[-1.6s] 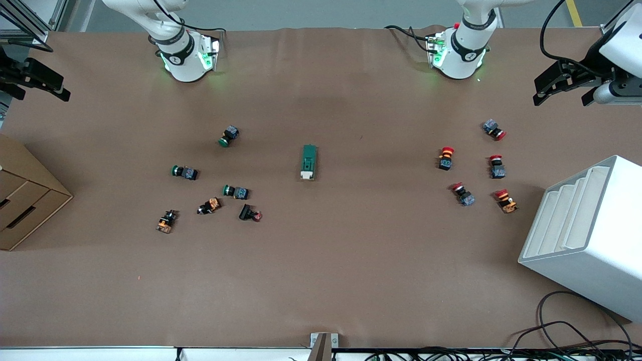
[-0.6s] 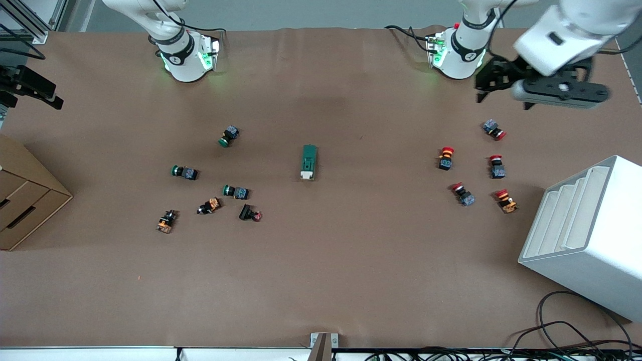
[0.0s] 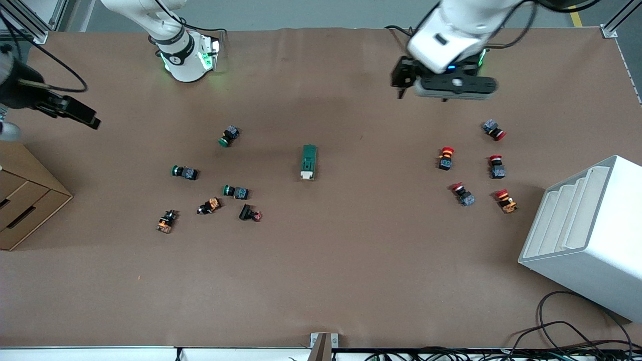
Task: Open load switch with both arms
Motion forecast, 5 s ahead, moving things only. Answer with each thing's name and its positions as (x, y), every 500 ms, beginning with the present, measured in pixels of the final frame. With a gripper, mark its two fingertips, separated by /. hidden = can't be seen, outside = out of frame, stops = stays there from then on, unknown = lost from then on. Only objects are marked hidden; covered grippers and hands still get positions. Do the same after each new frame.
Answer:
robot's left gripper: (398, 96)/(438, 98) (329, 102)/(365, 102) (299, 117)/(328, 113) (297, 122)/(323, 117) (295, 131)/(319, 129) (297, 141)/(321, 140) (302, 147)/(326, 148) stops
robot's right gripper: (64, 116)/(101, 127) (142, 132)/(171, 153) (201, 154)/(222, 178) (254, 164)/(266, 190) (288, 164)/(294, 191) (296, 159)/(302, 185) (301, 155)/(306, 180) (303, 147)/(309, 172) (302, 137)/(309, 162) (301, 132)/(308, 157) (300, 128)/(307, 153)

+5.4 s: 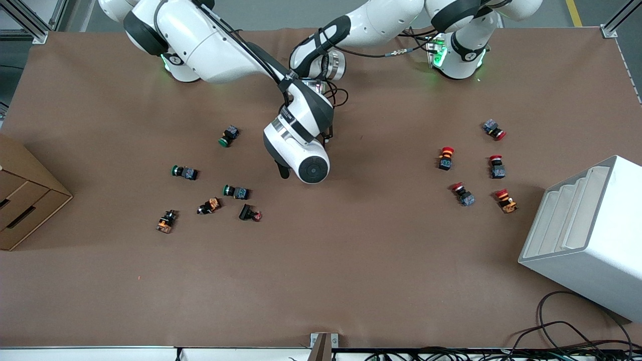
robot's left gripper: (299, 148)/(323, 150) (299, 149)/(323, 150) (298, 149)/(322, 150) (292, 147)/(317, 147) (293, 146)/(319, 142) (300, 143)/(331, 138) (345, 157)/(381, 149) (415, 162)/(455, 154) (510, 153)/(553, 153) (555, 105)/(600, 106) (551, 100)/(596, 100)
robot's right gripper: (301, 126)/(308, 151) (301, 126)/(308, 150) (291, 140)/(302, 164) (234, 176)/(258, 194) (164, 207)/(197, 213) (75, 202)/(113, 200) (35, 176)/(77, 177) (38, 171)/(80, 170) (50, 158)/(90, 157) (41, 132)/(82, 132) (37, 113)/(80, 112)

